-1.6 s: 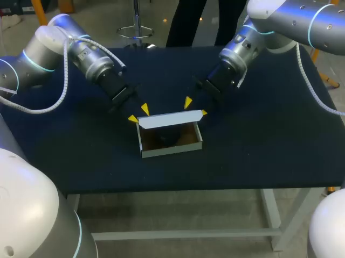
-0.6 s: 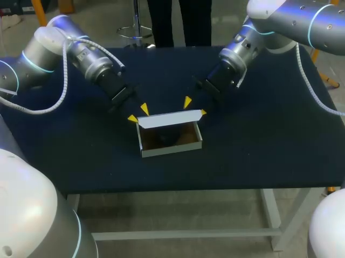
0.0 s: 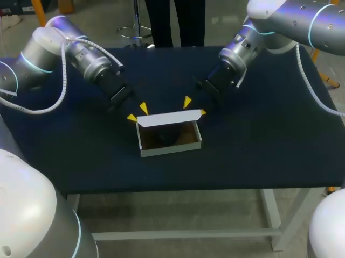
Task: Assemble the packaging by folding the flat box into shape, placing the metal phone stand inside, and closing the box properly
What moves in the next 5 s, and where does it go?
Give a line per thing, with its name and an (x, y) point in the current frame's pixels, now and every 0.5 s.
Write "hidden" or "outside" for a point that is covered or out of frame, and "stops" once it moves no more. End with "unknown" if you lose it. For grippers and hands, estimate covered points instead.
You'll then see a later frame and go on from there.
robot's left gripper: (140, 116) (141, 116) (141, 117) (141, 118) (141, 119) (140, 120) (139, 121) (139, 120) (139, 120) (138, 118) (132, 115)
robot's right gripper: (193, 111) (193, 112) (193, 113) (193, 114) (194, 116) (194, 117) stops

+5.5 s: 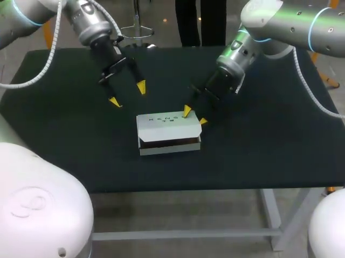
robot's left gripper: (129, 97) (137, 90) (138, 90) (145, 101) (147, 108) (149, 109) (152, 116) (155, 123) (157, 125) (159, 127) (161, 127)

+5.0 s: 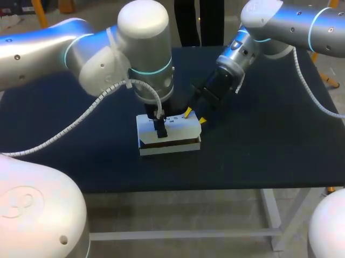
robot's left gripper: (161, 127) (159, 128) (162, 128) (162, 130) (161, 132) (161, 133) (161, 135) (160, 136) stops
robot's right gripper: (194, 120) (194, 120) (194, 120) (194, 120) (194, 121) (195, 121) (197, 121) (199, 119) (198, 120) (199, 123) (198, 131)

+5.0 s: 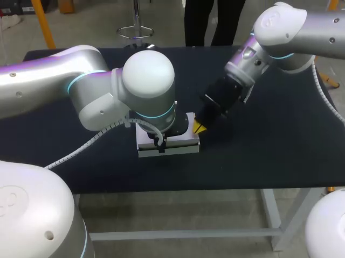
robot's left gripper: (161, 138) (160, 138) (160, 138) (160, 139) (158, 139) (150, 134) (145, 136) (146, 138) (145, 143) (146, 139) (144, 142)
robot's right gripper: (198, 131) (198, 134) (198, 135) (198, 135) (197, 134) (196, 134) (196, 135) (196, 136) stops

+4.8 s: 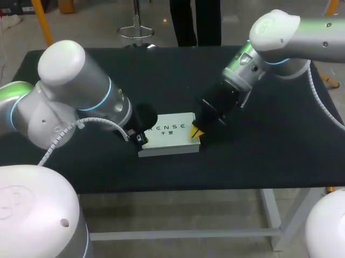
robot's left gripper: (145, 140) (146, 142) (148, 135) (154, 139) (159, 144) (162, 149) (168, 165) (171, 174) (173, 169) (171, 160) (170, 151)
robot's right gripper: (195, 135) (197, 141) (203, 120) (225, 100) (235, 93) (246, 92) (257, 96) (260, 98) (265, 97) (270, 97) (270, 97)

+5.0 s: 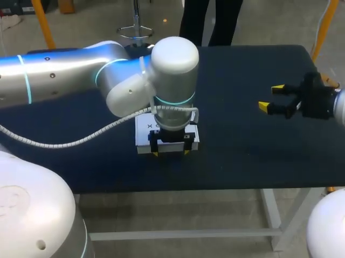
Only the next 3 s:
white cardboard box: (167, 132) (164, 120) (162, 107) (160, 94) (157, 82) (154, 70) (154, 67)
robot's left gripper: (170, 151) (171, 140) (166, 125) (163, 108) (160, 91) (157, 80) (160, 78)

